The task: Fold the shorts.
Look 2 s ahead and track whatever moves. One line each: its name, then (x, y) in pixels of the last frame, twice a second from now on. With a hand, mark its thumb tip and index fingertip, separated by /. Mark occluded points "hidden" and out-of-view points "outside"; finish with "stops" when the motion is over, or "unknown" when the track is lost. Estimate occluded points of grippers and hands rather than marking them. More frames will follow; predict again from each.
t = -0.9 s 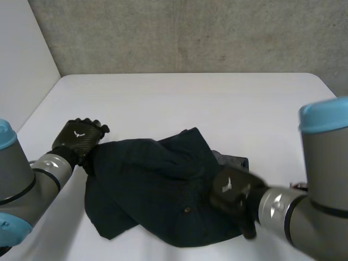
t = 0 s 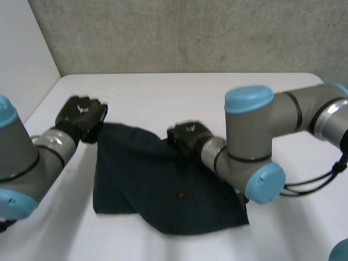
dark shorts: (163, 179) (150, 135) (148, 120) (145, 109) (142, 103)
left robot hand: (99, 134)/(105, 110) (100, 115)/(105, 87) (119, 117)/(126, 92) (104, 82)/(113, 51) (96, 61)/(105, 26)
right robot hand: (181, 158)/(169, 136) (199, 128)/(182, 99) (202, 166)/(192, 120) (209, 130)/(198, 96) (213, 108)/(202, 82)

